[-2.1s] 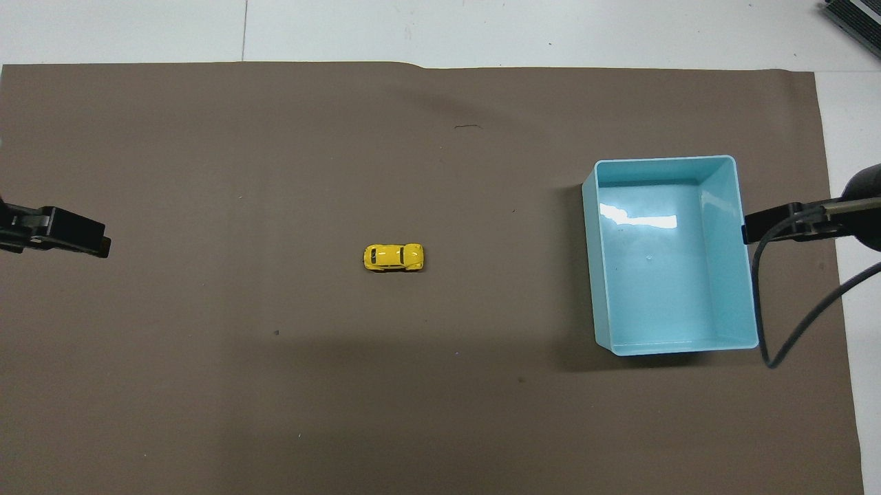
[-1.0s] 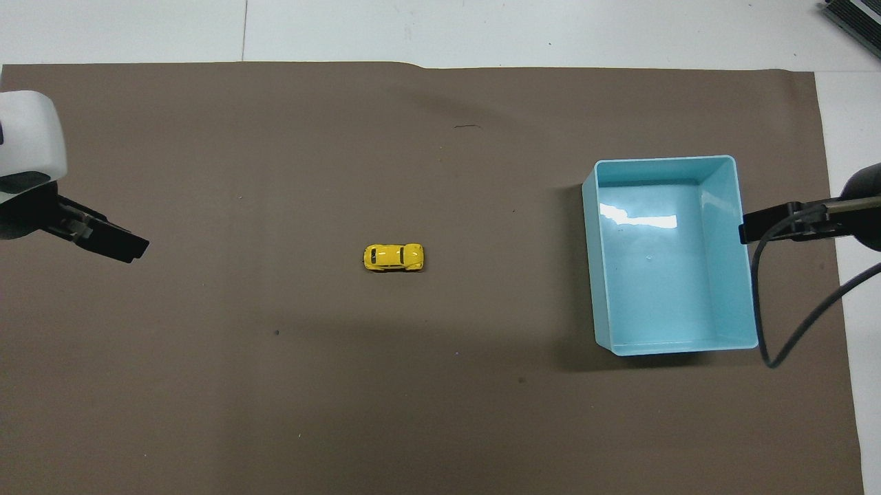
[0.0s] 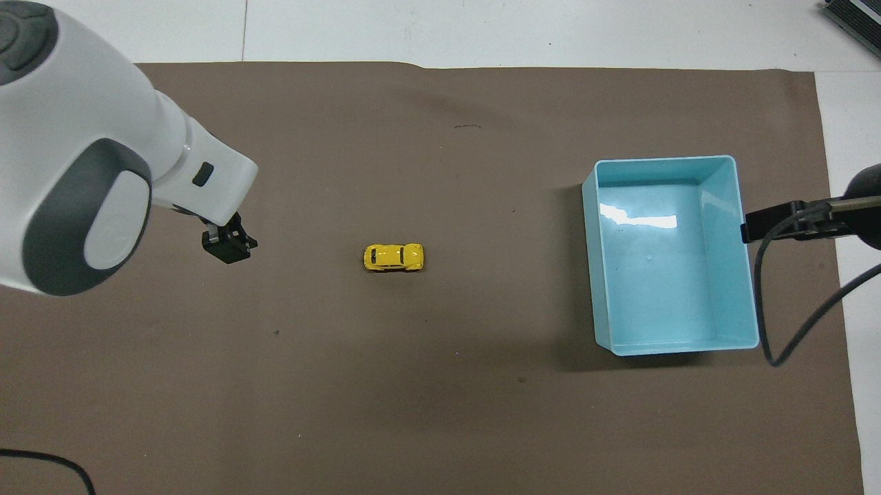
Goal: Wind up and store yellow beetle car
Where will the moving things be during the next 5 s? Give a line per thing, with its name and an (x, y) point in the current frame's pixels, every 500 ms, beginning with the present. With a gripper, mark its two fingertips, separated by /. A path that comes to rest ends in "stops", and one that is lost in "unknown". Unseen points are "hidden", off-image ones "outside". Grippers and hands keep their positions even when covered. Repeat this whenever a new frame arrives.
yellow beetle toy car: (394, 257) (394, 257) (394, 257) (394, 257) (394, 257) (392, 257) (388, 256) (362, 253) (331, 250) (305, 247) (309, 247)
robot's left gripper: (247, 241)/(231, 180) (332, 246)/(329, 190) (368, 264)/(368, 213) (392, 274)/(389, 225) (397, 279)/(392, 232) (388, 271)/(386, 249) (386, 271)/(383, 249) (358, 268)/(356, 245) (327, 262)/(326, 240) (297, 258)/(296, 236) (285, 260)/(285, 231)

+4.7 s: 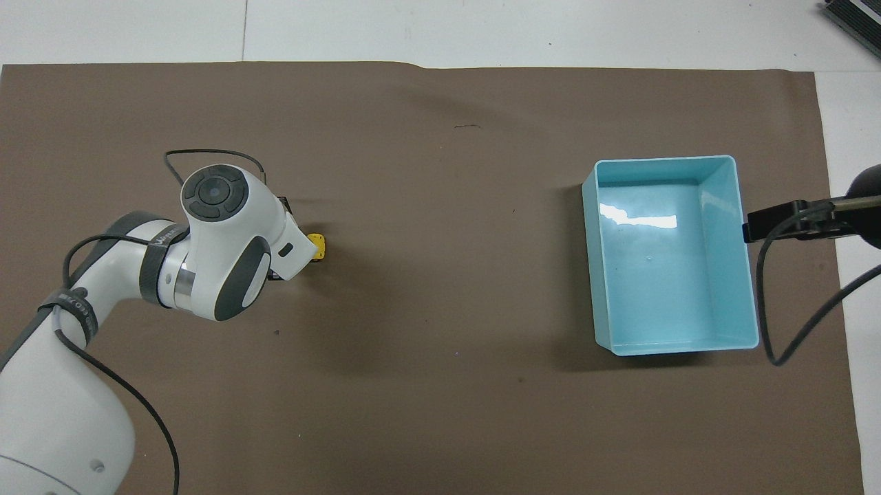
yellow beetle toy car: (296, 246) (319, 247) (435, 241) (543, 235) (554, 237) stops
robot's left gripper: (290, 257)/(289, 235) (279, 262)/(278, 220) (266, 258)/(249, 208) (229, 216)/(179, 180) (141, 189)/(72, 177) (92, 205)/(14, 197) (89, 217)/(11, 210) (90, 216)/(12, 211) (98, 215)/(19, 213) (89, 214)/(10, 213) (90, 214)/(11, 213)
robot's right gripper: (831, 226)/(752, 230) (831, 226)/(751, 230) (829, 226)/(750, 230) (829, 226)/(750, 230) (824, 229)/(746, 238) (808, 220)/(753, 268) (779, 214)/(756, 285) (664, 209)/(656, 274) (605, 208)/(603, 265) (573, 211)/(573, 262) (563, 215)/(564, 261)

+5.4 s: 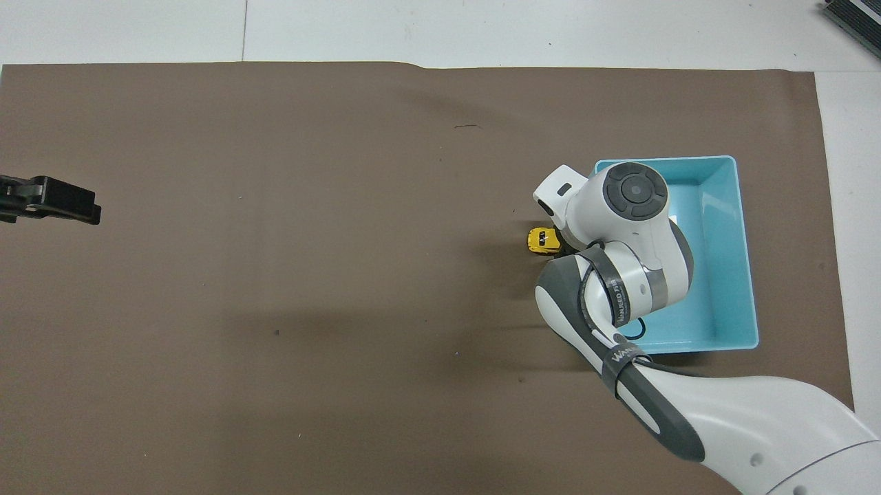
yellow beetle toy car: (557, 241) (535, 241) (549, 233) (605, 226) (656, 241) (657, 260) (648, 268) (643, 269) stops
robot's right gripper: (561, 224)/(562, 255) (537, 225)/(539, 247) (544, 217)/(546, 241) (614, 206)/(616, 233) (656, 223)/(660, 248) (661, 247)/(665, 270) (652, 253)/(656, 275) (646, 243)/(653, 283) (673, 207)/(682, 260) (695, 186)/(684, 242) (743, 200)/(697, 243)

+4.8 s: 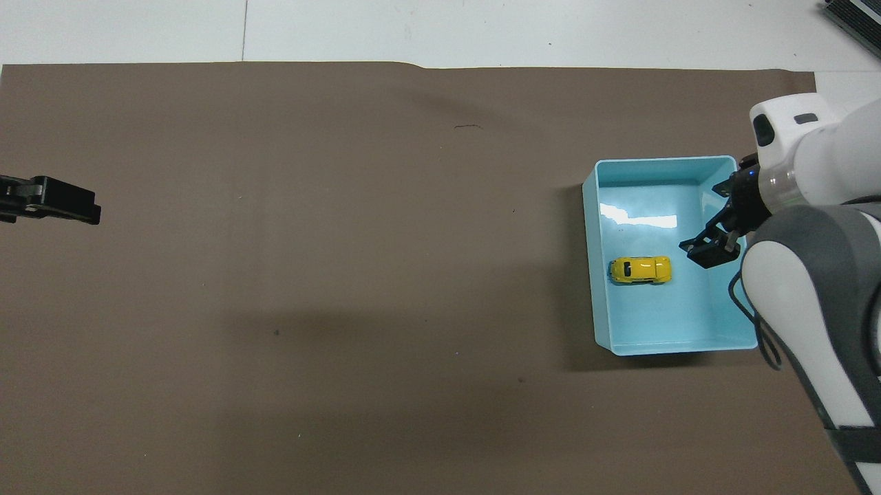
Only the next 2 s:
robot's right gripper: (721, 191)/(689, 243) (780, 217)/(718, 241) (817, 235)/(742, 233) (826, 223)/(748, 221) (820, 221)/(741, 221)

